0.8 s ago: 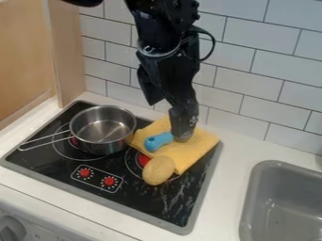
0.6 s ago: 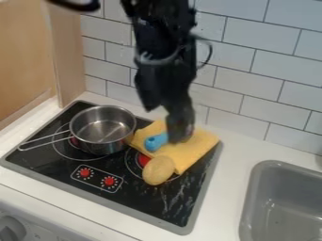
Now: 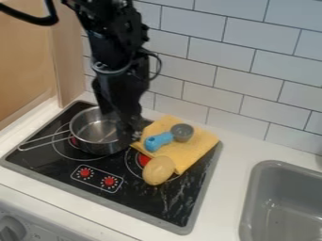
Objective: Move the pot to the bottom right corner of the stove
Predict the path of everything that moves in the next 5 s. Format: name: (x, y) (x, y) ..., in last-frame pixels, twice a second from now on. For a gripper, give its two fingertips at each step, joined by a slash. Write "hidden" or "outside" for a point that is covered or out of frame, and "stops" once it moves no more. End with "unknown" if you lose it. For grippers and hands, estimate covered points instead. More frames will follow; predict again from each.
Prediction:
steel pot with wire handle: (99, 130) (99, 130) (98, 131) (98, 132) (89, 135) (79, 137) (82, 123) (120, 120) (165, 142) (197, 166) (200, 186)
black robot gripper: (105, 114)/(124, 145) (101, 124)/(116, 156) (97, 133)/(109, 162) (95, 139)/(105, 160) (95, 147)/(101, 160) (94, 154)/(97, 161) (97, 142)/(100, 148) (138, 143)/(141, 149) (180, 168)/(182, 174) (209, 194)/(211, 200) (210, 215)/(212, 221)

